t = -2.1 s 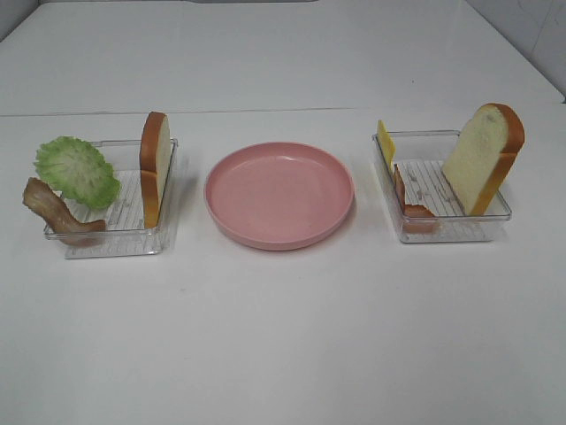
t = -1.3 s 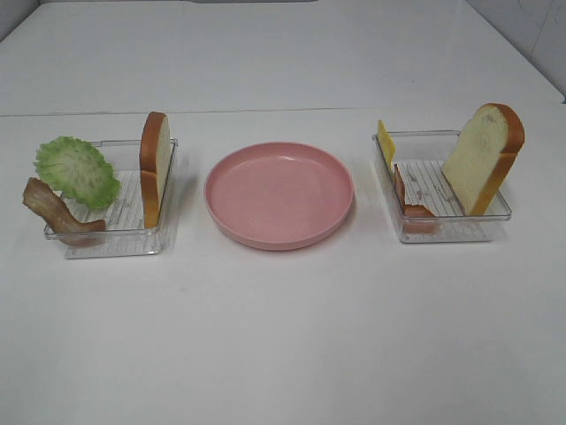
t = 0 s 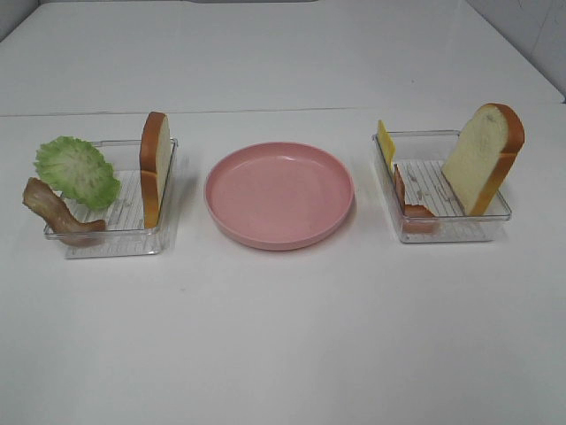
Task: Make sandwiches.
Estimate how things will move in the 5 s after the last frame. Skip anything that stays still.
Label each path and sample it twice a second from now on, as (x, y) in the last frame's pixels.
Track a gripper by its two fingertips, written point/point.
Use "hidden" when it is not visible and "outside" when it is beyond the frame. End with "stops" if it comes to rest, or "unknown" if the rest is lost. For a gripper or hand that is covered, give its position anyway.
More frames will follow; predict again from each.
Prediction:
white bread slice: (155, 169) (155, 169) (155, 169) (155, 169) (155, 169) (155, 169) (163, 162) (196, 134) (228, 107) (256, 101) (277, 140)
left gripper: outside outside outside (5, 109)/(65, 108) (78, 128)/(148, 126) (115, 145)/(174, 144) (134, 148)/(180, 148) (166, 121)/(204, 119) (199, 94)/(228, 90) (227, 89)/(251, 83) (247, 129)/(271, 121)

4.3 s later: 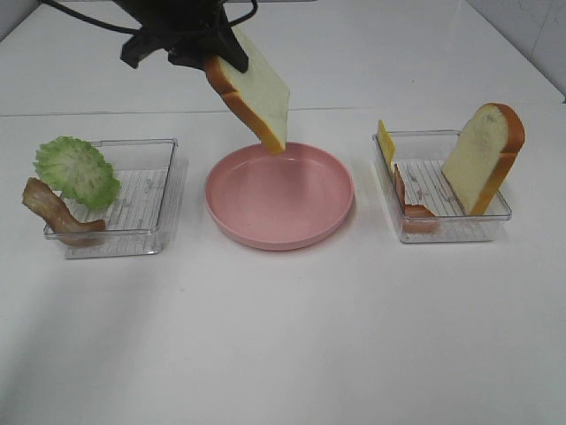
white bread slice: (249, 89) (270, 127) (291, 165) (290, 179) (285, 182) (278, 194) stops
left gripper: (220, 76)/(244, 70) (240, 116)/(264, 108) (260, 155)/(284, 147) (251, 175)/(300, 153) (232, 167)/(286, 146) (180, 128)/(241, 120) (84, 97)/(158, 97) (36, 89)/(110, 88) (13, 148)/(67, 146) (0, 175)/(54, 172) (10, 151)/(71, 149)

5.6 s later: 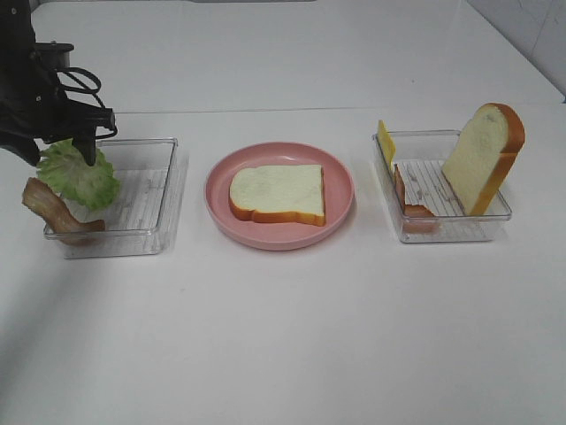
left gripper: (36, 166)/(91, 165) (34, 166)/(88, 166) (26, 154)/(83, 156) (20, 147)/(78, 149) (17, 155)/(79, 154) (15, 164)/(80, 160) (16, 170)/(82, 164) (24, 171)/(88, 163) (31, 176)/(91, 170) (69, 167)/(83, 167) (62, 151)/(73, 153)

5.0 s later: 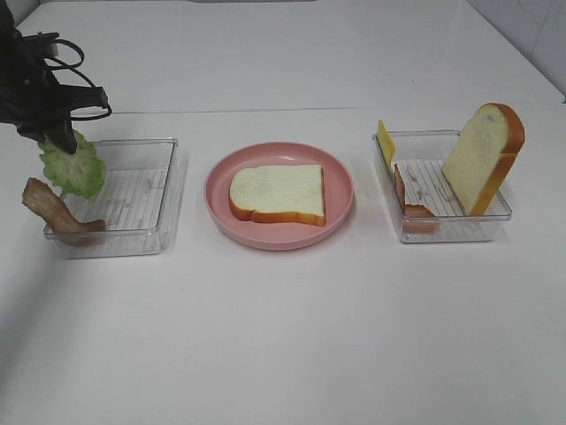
green lettuce leaf: (73, 163) (73, 166) (76, 155) (106, 115) (196, 81) (257, 98) (286, 143) (288, 169) (280, 176) (272, 183) (271, 184)
left gripper: (62, 151)/(73, 153) (64, 154)/(73, 155) (69, 143)/(78, 144) (103, 104)/(113, 104) (193, 69)/(201, 68) (253, 86)/(262, 85) (283, 132)/(292, 131) (267, 142)/(287, 141) (216, 117)/(258, 114) (165, 92)/(230, 88) (88, 115)/(147, 111)

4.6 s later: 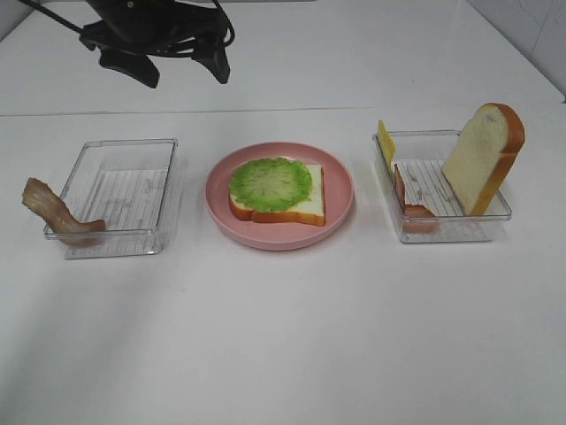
brown bacon strip: (59, 214) (59, 214) (59, 214) (59, 214) (59, 214) (91, 191) (135, 160) (179, 128) (211, 138) (241, 158) (272, 178)
left gripper: (155, 87)/(225, 82) (72, 122)/(127, 118) (2, 155)/(44, 152) (13, 176)/(59, 172) (24, 197)/(73, 191) (66, 178)/(104, 172) (118, 143)/(142, 139) (171, 109)/(179, 106) (198, 120)/(204, 117) (219, 142)/(226, 140) (241, 164)/(248, 163)

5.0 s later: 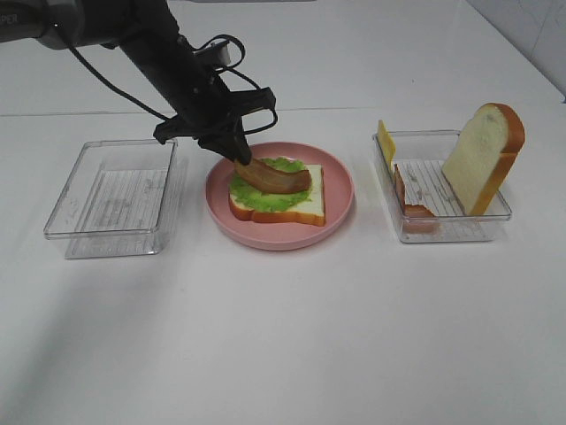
right gripper: outside outside outside outside outside outside outside outside (478, 94)/(530, 103) (399, 138)/(456, 145) (382, 169)/(428, 174)

